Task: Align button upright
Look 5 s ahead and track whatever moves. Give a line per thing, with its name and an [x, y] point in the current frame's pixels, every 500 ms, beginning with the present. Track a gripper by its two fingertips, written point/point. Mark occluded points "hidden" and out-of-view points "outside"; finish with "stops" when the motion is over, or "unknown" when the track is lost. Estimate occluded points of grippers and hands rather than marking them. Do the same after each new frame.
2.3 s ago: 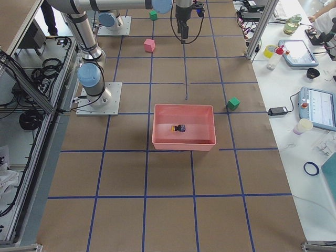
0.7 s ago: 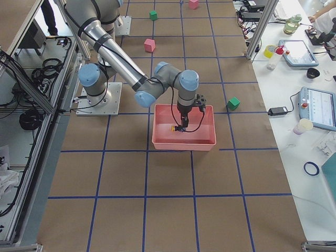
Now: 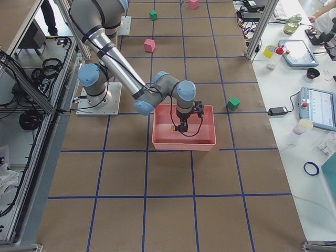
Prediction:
yellow-capped black push button: [178, 128] [178, 128] [178, 128] [178, 128] [178, 128] [179, 127] [180, 124] [183, 117] [192, 89] [201, 61] [197, 55]
robot's right gripper: [181, 117]/[183, 131] [180, 117]/[182, 131] [179, 117]/[180, 131] [179, 119]/[180, 133] [178, 120]/[179, 133] [178, 124]/[179, 131] [180, 124]/[180, 130] [182, 117]/[183, 123] [197, 93]/[198, 100] [200, 60]/[200, 66] [196, 48]/[196, 52]

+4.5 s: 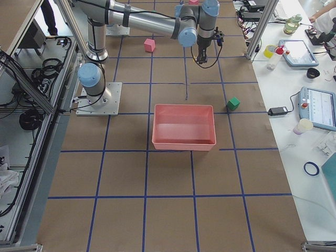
yellow-capped black push button: [201, 60] [196, 55] [192, 51] [189, 53] [186, 55] stops
robot's left gripper: outside outside outside outside outside outside outside outside/[181, 4] [184, 14]/[186, 19] [185, 31]/[187, 36] [184, 43]/[186, 49]
robot's right gripper: [200, 59]/[200, 65] [195, 47]/[196, 52] [191, 49]/[192, 53] [187, 53]/[188, 57] [186, 53]/[187, 58] [187, 43]/[192, 52] [193, 44]/[198, 53] [181, 34]/[184, 44] [178, 30]/[181, 40] stops

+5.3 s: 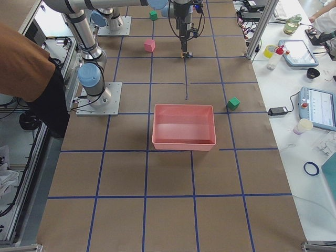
yellow-capped black push button: [186, 55] [186, 55] [186, 54] [187, 52] [187, 48] [187, 45] [186, 46] [184, 48] [182, 49] stops
robot's left gripper: [182, 49]/[184, 55] [181, 52]/[182, 58] [181, 54]/[182, 57] [180, 52]/[182, 54] [180, 45]/[185, 47] [183, 43]/[189, 43] [181, 44]/[187, 44] [178, 46]/[184, 47] stops

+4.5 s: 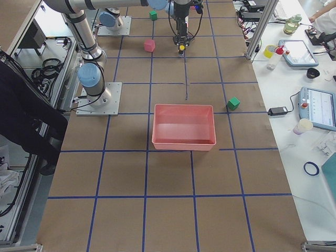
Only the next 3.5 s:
robot's left gripper: [179, 48]/[184, 49] [179, 48]/[185, 49] [176, 47]/[186, 48] [181, 37]/[193, 38] [188, 20]/[201, 20] [183, 5]/[190, 8] outside outside

